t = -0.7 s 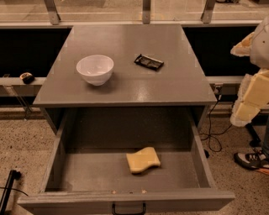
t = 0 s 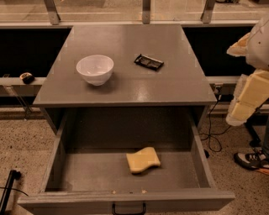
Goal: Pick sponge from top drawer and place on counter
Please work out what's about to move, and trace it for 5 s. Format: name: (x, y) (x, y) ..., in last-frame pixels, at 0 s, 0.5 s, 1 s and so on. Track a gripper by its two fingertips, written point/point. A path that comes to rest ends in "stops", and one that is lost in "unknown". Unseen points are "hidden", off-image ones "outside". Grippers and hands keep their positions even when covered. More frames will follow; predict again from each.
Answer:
robot gripper: (227, 52)/(232, 123) (189, 72)/(196, 137) (161, 94)/(172, 153) (160, 95)/(172, 154) (150, 104)/(171, 160) (136, 115)/(169, 167) (130, 119)/(169, 169) (132, 120)/(164, 169) (134, 123)/(161, 170) (133, 128)/(157, 173) (132, 136)/(151, 172)

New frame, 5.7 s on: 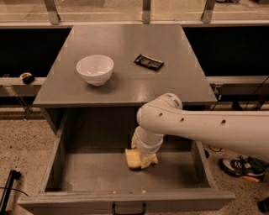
yellow sponge: (141, 158) (140, 157) (143, 153) (146, 146) (161, 123) (177, 97) (182, 79) (182, 67) (172, 73) (164, 76) (161, 77)
robot gripper: (135, 149)/(143, 167) (135, 149)/(143, 166) (137, 144)/(145, 162) (140, 137)/(149, 156) (153, 113)/(164, 134) (168, 86)/(179, 106) (175, 69)/(184, 88) (177, 58)/(183, 75) (168, 64)/(172, 80) (159, 68)/(164, 83) (158, 62)/(166, 89)

